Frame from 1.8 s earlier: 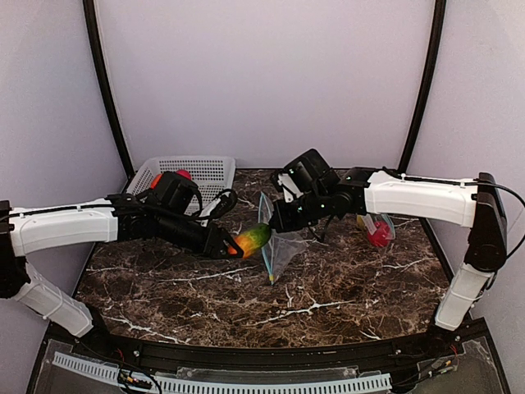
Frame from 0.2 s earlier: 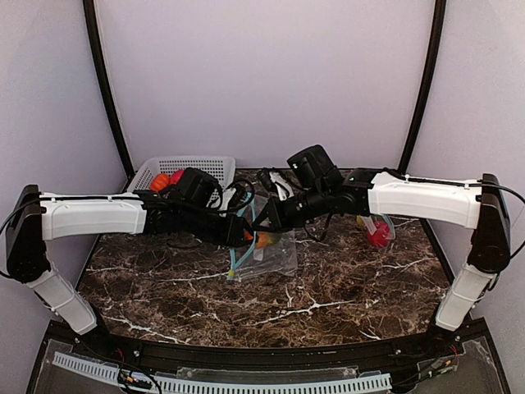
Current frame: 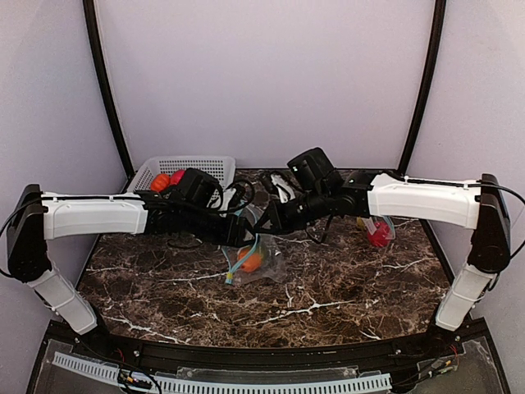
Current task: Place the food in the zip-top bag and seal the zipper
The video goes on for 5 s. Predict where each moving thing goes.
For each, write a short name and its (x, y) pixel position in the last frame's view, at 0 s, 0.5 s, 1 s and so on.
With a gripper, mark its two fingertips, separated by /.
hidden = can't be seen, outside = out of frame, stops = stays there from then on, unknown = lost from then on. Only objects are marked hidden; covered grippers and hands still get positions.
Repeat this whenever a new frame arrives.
clear zip-top bag with blue zipper: (253, 250) (262, 251) (262, 249) (262, 245) (260, 228) (264, 231) (275, 239) (274, 240) stops
green-orange mango: (252, 259) (264, 260) (264, 259) (263, 255) (257, 242) (266, 245) (278, 248) (278, 249) (277, 250) stops
left gripper: (255, 241)/(249, 223) (251, 222)/(248, 218) (244, 255)/(240, 248) (248, 248)/(247, 245) (249, 233)/(247, 230) (249, 235)/(247, 231) (250, 232)/(246, 225) (229, 212)/(225, 206) (180, 175)/(176, 167) (170, 188)/(171, 176) (164, 188)/(168, 178)
right gripper: (254, 230)/(254, 227) (261, 231)/(261, 228) (262, 229)/(262, 227) (264, 228)/(264, 226) (275, 218)/(275, 215) (276, 216)/(276, 214) (275, 218)/(275, 215) (274, 218)/(274, 215) (272, 218)/(272, 216) (268, 221)/(268, 218) (267, 222)/(267, 220)

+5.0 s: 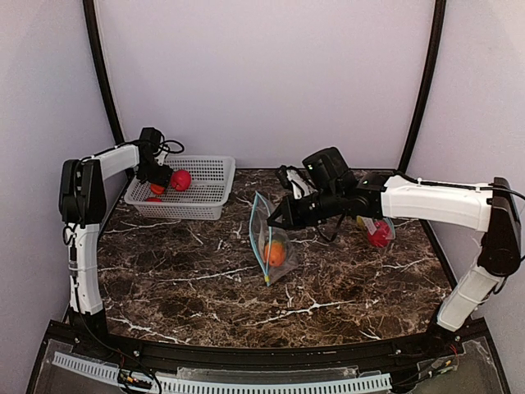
clear zip-top bag with blue zipper: (272, 242) (271, 242) (271, 243) (271, 243) (269, 242) (267, 241) (265, 243) (262, 244) (258, 244) stops
green-orange mango: (275, 252) (275, 252) (275, 253) (275, 252) (272, 252) (268, 253) (268, 254) (266, 257) (264, 261) (265, 263) (270, 265)
small orange pumpkin: (158, 184) (157, 184) (156, 185) (159, 173) (196, 188) (244, 216) (246, 224) (246, 228) (253, 231) (257, 241) (258, 247)
left gripper: (164, 188)/(168, 178) (163, 189)/(158, 180) (162, 189)/(154, 182) (166, 174)/(158, 170) (200, 188)/(193, 183) (246, 216)/(239, 209) (249, 224)/(243, 217) (251, 228)/(245, 221) (259, 228)/(254, 221) (254, 230)/(250, 223) (240, 224)/(236, 219)

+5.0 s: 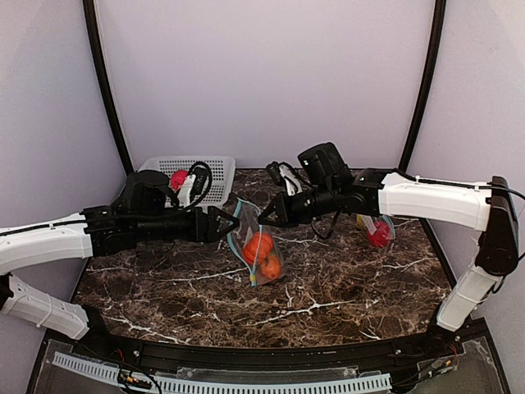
clear zip-top bag with blue zipper: (256, 245) (257, 244) (260, 235) (265, 224) (266, 230) (266, 232) (265, 233) (262, 236) stops
green-orange mango: (270, 265) (272, 266) (272, 261) (272, 255) (275, 258) (276, 260) stops
small orange pumpkin: (258, 248) (260, 248) (263, 239) (268, 227) (270, 231) (270, 233) (269, 234) (266, 235) stops
left gripper: (240, 223)/(235, 219) (244, 241)/(241, 237) (249, 236)/(246, 233) (254, 224)/(253, 221) (256, 233)/(253, 228) (241, 214)/(237, 209) (201, 175)/(196, 167) (190, 175)/(184, 166) (189, 178)/(186, 168) stops
right gripper: (258, 221)/(258, 218) (258, 221)/(258, 218) (265, 215)/(265, 212) (273, 206)/(273, 204) (272, 212)/(272, 209) (271, 215)/(271, 212) (269, 215)/(269, 213) (265, 217)/(265, 215) (263, 219)/(263, 217) stops

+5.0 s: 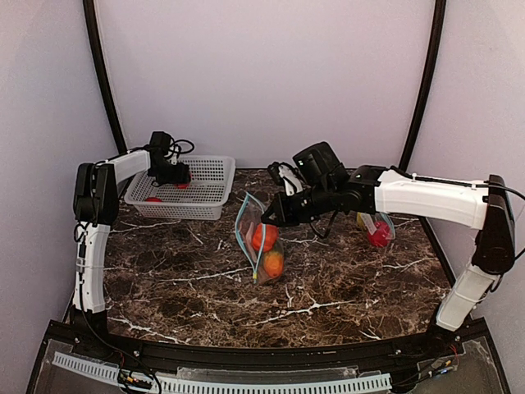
green-orange mango: (273, 263) (273, 263) (272, 263) (271, 263) (271, 262) (270, 264) (262, 265) (262, 269) (266, 271) (267, 271) (249, 269)
red apple: (181, 177) (172, 161) (184, 155) (228, 207) (249, 231) (248, 222) (246, 219) (245, 235) (251, 253) (253, 259) (255, 253)
left gripper: (187, 179)/(184, 171) (179, 162)/(173, 156) (195, 160)/(184, 153) (237, 216)/(227, 205) (259, 239)/(251, 226) (260, 230)/(255, 218) (258, 226)/(254, 215) (254, 226)/(248, 212) (236, 236)/(232, 229) (235, 244)/(233, 240) (249, 232)/(247, 229)

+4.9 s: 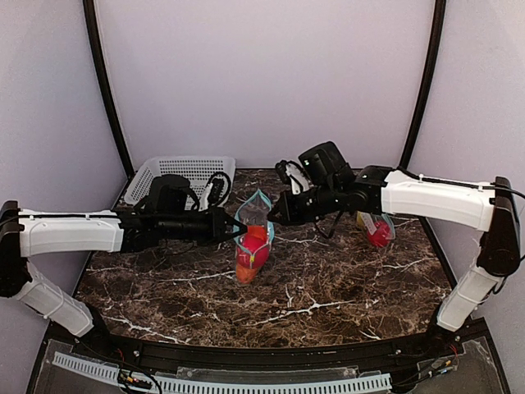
clear zip-top bag with blue zipper: (253, 233) (262, 238) (265, 242) (264, 243) (263, 244) (260, 247) stops
green-orange mango: (246, 268) (258, 272) (263, 274) (264, 275) (263, 277) (261, 283) stops
small orange pumpkin: (256, 236) (264, 240) (266, 241) (266, 239) (262, 237) (260, 242) (257, 245) stops
red apple: (253, 252) (261, 255) (264, 257) (265, 256) (264, 254) (262, 255) (259, 255) stops
left gripper: (247, 230)/(245, 227) (254, 237)/(252, 235) (256, 242)/(255, 239) (257, 243)/(255, 240) (258, 241)/(256, 238) (253, 241)/(251, 238) (248, 242)/(247, 240) (248, 242)/(246, 240) (245, 244)/(242, 240) (217, 194)/(212, 188) (181, 183)/(176, 173)
right gripper: (267, 218)/(267, 216) (268, 231)/(269, 224) (260, 250)/(262, 240) (256, 256)/(259, 246) (257, 253)/(259, 245) (258, 250)/(260, 242) (264, 234)/(265, 227) stops

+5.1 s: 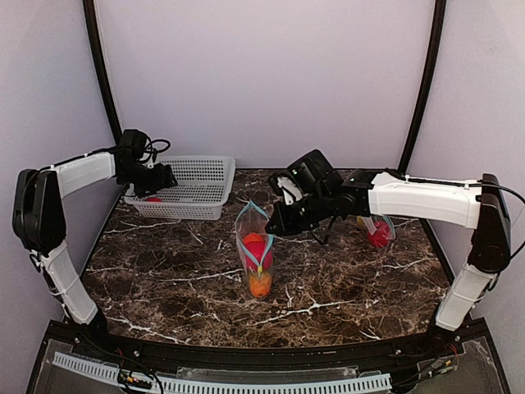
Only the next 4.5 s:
red-yellow elongated mango: (153, 203) (153, 203) (152, 204) (157, 182) (163, 159) (199, 189) (241, 219) (246, 219) (248, 228) (247, 239)
left gripper: (176, 184)/(171, 173) (166, 194)/(163, 182) (162, 205)/(153, 199) (167, 181)/(158, 176) (173, 157)/(164, 152) (209, 189)/(201, 184) (253, 220)/(246, 215) (257, 218)/(251, 213) (259, 227)/(253, 220) (259, 238)/(253, 230)

